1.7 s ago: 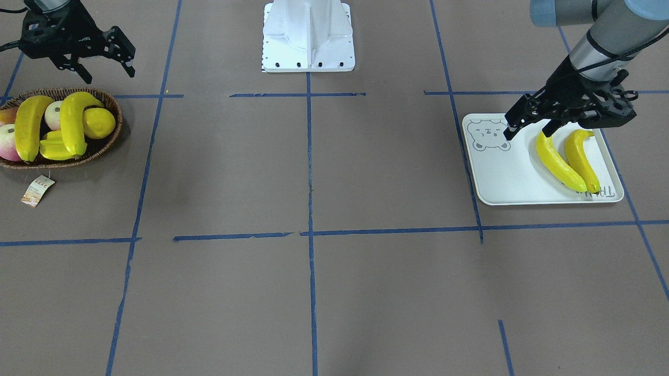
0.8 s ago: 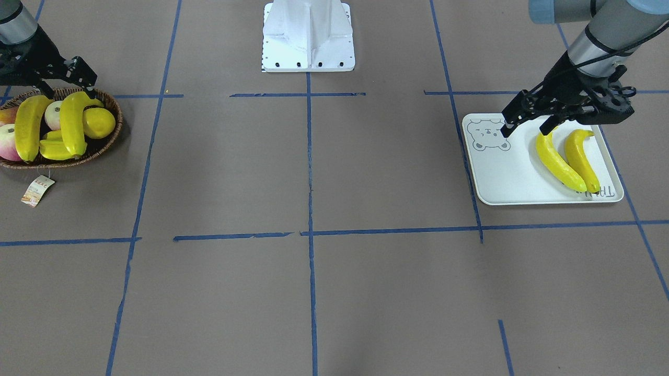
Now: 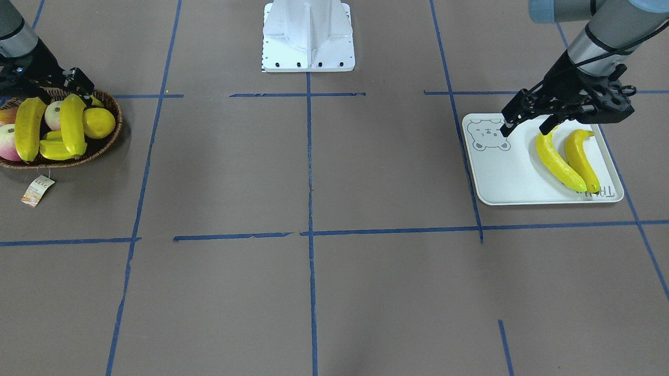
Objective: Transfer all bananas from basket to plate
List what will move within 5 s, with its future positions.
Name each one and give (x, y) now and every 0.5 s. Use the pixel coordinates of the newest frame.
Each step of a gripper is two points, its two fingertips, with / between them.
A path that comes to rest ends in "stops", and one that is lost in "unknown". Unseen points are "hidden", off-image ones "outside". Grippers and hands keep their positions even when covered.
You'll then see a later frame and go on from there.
bright yellow banana: (74, 121) (74, 121) (73, 119) (71, 115) (73, 113) (127, 114) (230, 119) (260, 115) (276, 110) (292, 104) (297, 100)
robot's left gripper: (540, 133)/(504, 134) (540, 133)/(504, 134) (540, 133)/(504, 135) (540, 133)/(504, 135) (538, 133)/(502, 134) (516, 134)/(479, 133) (463, 123)/(428, 122) (397, 113)/(366, 105) (352, 109)/(320, 98) (323, 108)/(290, 93) (316, 109)/(284, 96)
robot's right gripper: (91, 106)/(53, 104) (91, 105)/(55, 104) (91, 104)/(63, 102) (81, 95)/(65, 95) (64, 87)/(49, 88) (133, 99)/(117, 104) (233, 99)/(217, 105) (274, 92)/(257, 99) (290, 82)/(274, 89) (294, 79)/(278, 86) (295, 76)/(279, 84)

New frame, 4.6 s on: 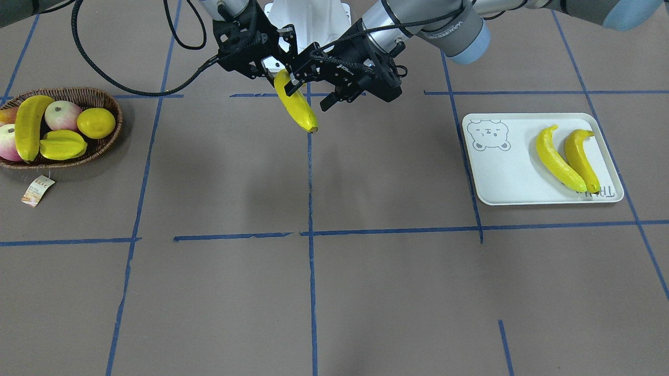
bright yellow banana: (296, 102) (298, 100) (302, 101) (306, 102) (334, 110) (407, 129) (468, 144) (512, 153) (527, 157) (530, 159) (533, 161)
robot's left gripper: (320, 108)/(287, 94) (314, 109)/(284, 96) (301, 105)/(287, 99) (304, 106)/(290, 100) (322, 120)/(308, 116) (398, 138)/(385, 138) (483, 150)/(470, 151) (521, 161)/(507, 164) (534, 161)/(521, 165) (555, 158)/(524, 167) (542, 151)/(509, 156)
robot's right gripper: (295, 78)/(278, 85) (296, 76)/(280, 83) (299, 73)/(283, 81) (306, 62)/(274, 78) (299, 56)/(260, 75) (259, 79)/(219, 94) (233, 94)/(193, 104) (229, 97)/(188, 107) (228, 99)/(187, 108) (216, 102)/(174, 111) (147, 111)/(103, 118)

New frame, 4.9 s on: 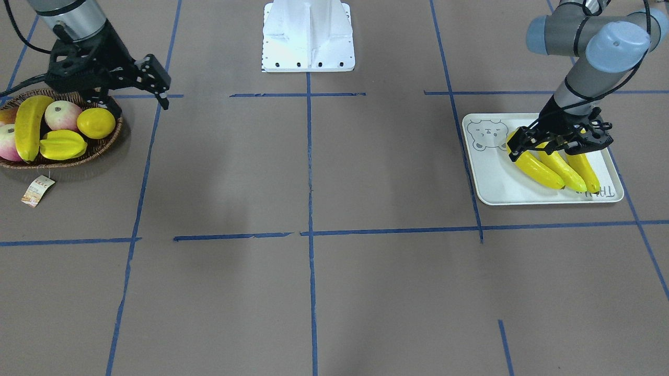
darker yellow banana: (30, 124) (30, 124) (30, 124) (30, 124) (30, 124) (30, 124) (27, 122) (24, 121) (18, 116) (30, 115) (86, 125)
robot's left gripper: (544, 153)/(512, 159) (530, 150)/(496, 153) (521, 151)/(487, 154) (516, 151)/(483, 154) (516, 152)/(482, 154) (515, 152)/(482, 154) (515, 152)/(481, 154) (514, 151)/(481, 154) (512, 149)/(479, 151) (506, 149)/(472, 150) (452, 145)/(419, 144)
robot's right gripper: (165, 109)/(121, 116) (70, 109)/(26, 116) (29, 101)/outside (45, 102)/(6, 106) (47, 102)/(8, 105) (47, 103)/(16, 106) (45, 105)/(26, 107) (39, 104)/(23, 105) (24, 95)/(8, 96) (30, 95)/(15, 100) (66, 111)/(50, 117)

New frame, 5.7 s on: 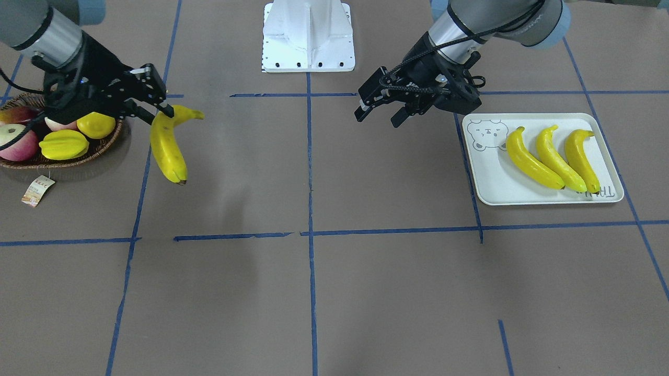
darker yellow banana: (169, 141) (216, 131) (263, 120) (301, 111) (305, 109) (311, 114) (318, 119) (366, 142) (430, 163) (471, 161) (512, 159)
robot's left gripper: (391, 125)/(358, 119) (372, 122)/(339, 113) (343, 119)/(310, 109) (326, 123)/(293, 113) (315, 114)/(283, 103) (302, 111)/(291, 108) (305, 114)/(294, 110) (351, 147)/(341, 147) (440, 174)/(430, 177) (486, 176)/(476, 180) (514, 167)/(504, 171)
robot's right gripper: (174, 115)/(158, 122) (246, 107)/(229, 114) (288, 94)/(271, 100) (303, 83)/(287, 90) (305, 81)/(289, 88) (307, 80)/(291, 87) (316, 66)/(280, 83) (306, 52)/(267, 73) (283, 77)/(243, 92) (267, 90)/(226, 102) (262, 93)/(221, 104)

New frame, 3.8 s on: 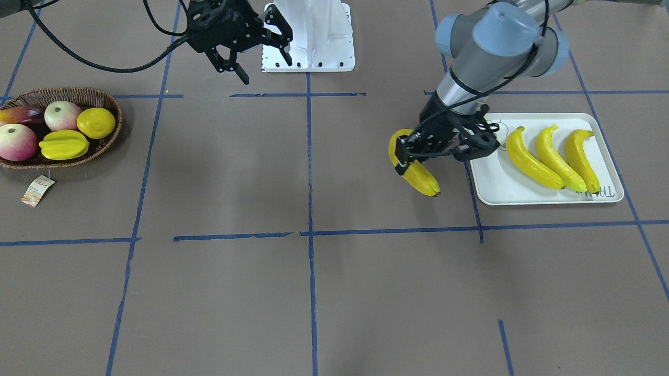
darker yellow banana: (412, 164) (453, 162) (494, 160) (514, 160) (511, 163) stops
robot's left gripper: (406, 169)/(395, 171) (465, 176)/(456, 179) (506, 171)/(497, 175) (515, 165)/(505, 169) (517, 152)/(488, 163) (548, 152)/(514, 157) (656, 152)/(610, 152) outside outside outside outside
robot's right gripper: (291, 65)/(251, 82) (274, 84)/(234, 98) (263, 92)/(223, 103) (258, 95)/(217, 107) (227, 105)/(185, 113) (135, 131)/(88, 138) (9, 153)/outside outside outside outside outside

